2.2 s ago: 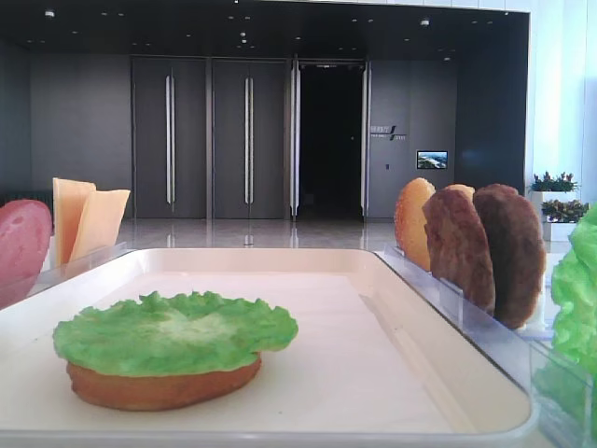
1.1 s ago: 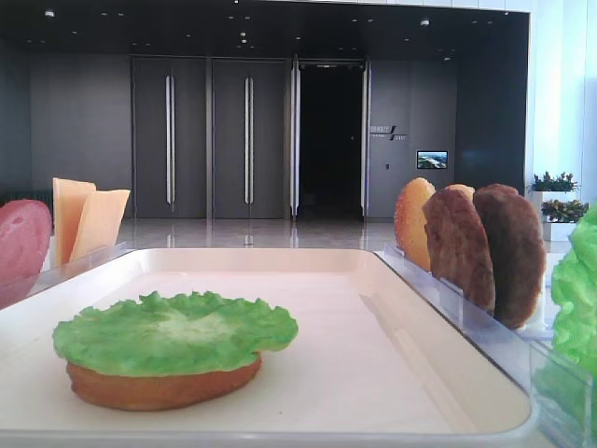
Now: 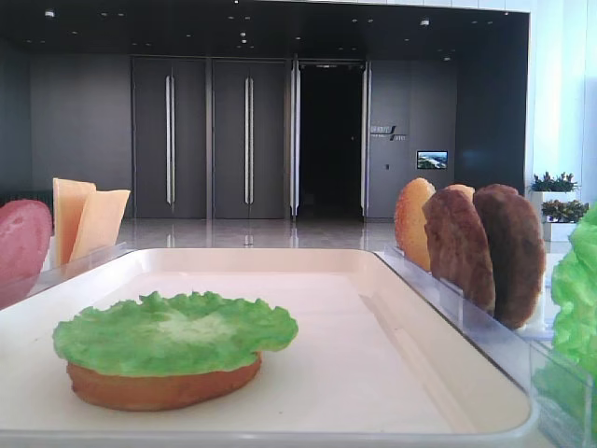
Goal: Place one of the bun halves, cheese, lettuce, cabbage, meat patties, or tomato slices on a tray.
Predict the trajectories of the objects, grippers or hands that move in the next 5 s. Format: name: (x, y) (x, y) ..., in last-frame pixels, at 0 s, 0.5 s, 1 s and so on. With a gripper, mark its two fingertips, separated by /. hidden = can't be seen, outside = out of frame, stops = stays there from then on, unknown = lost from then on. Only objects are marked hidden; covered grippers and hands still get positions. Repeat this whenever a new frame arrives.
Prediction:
black robot gripper: outside outside outside outside outside outside outside (7, 160)/(73, 158) (12, 176)/(97, 175) (4, 175)/(63, 173) (0, 176)/(46, 173)

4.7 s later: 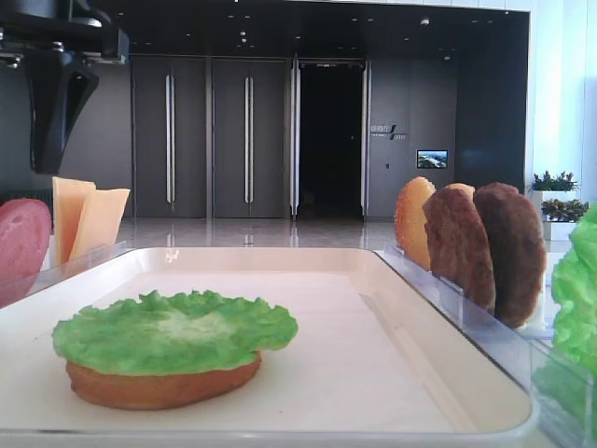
red tomato slice: (15, 255) (15, 255) (15, 255) (15, 255) (15, 255) (15, 255) (15, 255) (15, 255) (15, 255) (15, 253) (20, 241)
black robot gripper: (0, 175)/(45, 172) (0, 177)/(47, 174) (0, 204)/(64, 204) (0, 211)/(60, 212) (0, 217)/(56, 219) (0, 224)/(51, 226) (0, 226)/(52, 230) (0, 227)/(52, 233) (0, 223)/(59, 228) (2, 217)/(63, 221) (15, 199)/(54, 199)

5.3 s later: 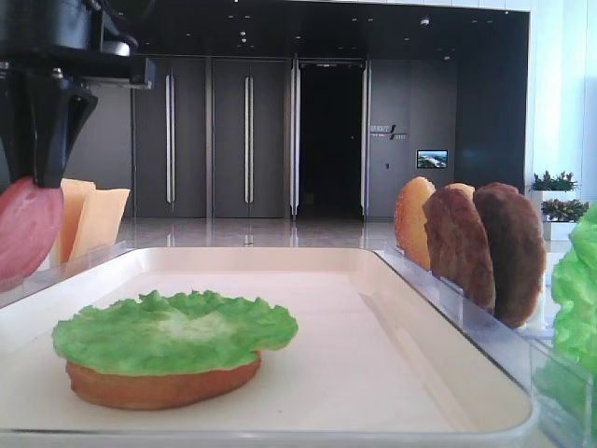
red tomato slice: (22, 232) (21, 140) hidden hidden hidden (101, 182) (146, 219) (195, 221) (197, 239) (194, 251) (195, 254)
black robot gripper: (23, 187)/(48, 186) (9, 91)/(38, 90) outside outside outside (40, 130)/(75, 107) (81, 171)/(113, 145) (132, 182)/(156, 155) (136, 202)/(157, 176) (134, 217)/(155, 191) (134, 221)/(154, 195)

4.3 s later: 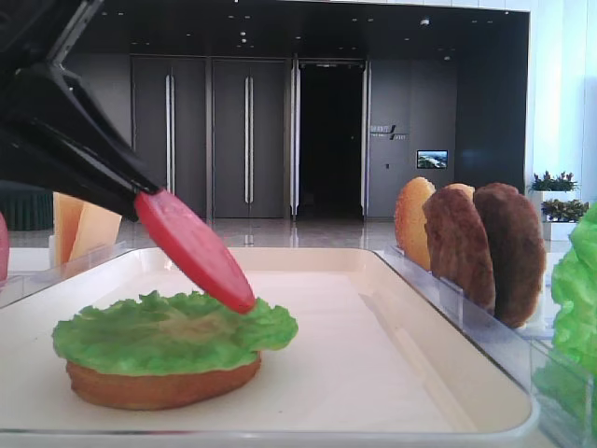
red tomato slice: (194, 250) (195, 253) (196, 255) (196, 259) (192, 265) (192, 265) (187, 270) (180, 278) stops
black robot gripper: (134, 215)/(155, 189) (134, 219)/(155, 193) (134, 223)/(154, 197) (133, 228)/(153, 201) (129, 234)/(149, 207) (129, 235)/(149, 207) (122, 246)/(157, 196) (111, 262)/(168, 182) (109, 265)/(168, 184) (108, 268)/(169, 185) (105, 246)/(163, 165)

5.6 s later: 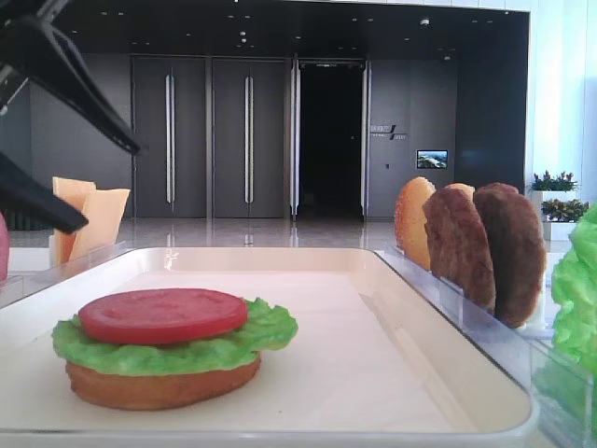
black robot gripper: (81, 224)/(136, 149) (0, 131)/(45, 60) outside outside outside outside outside outside outside outside outside

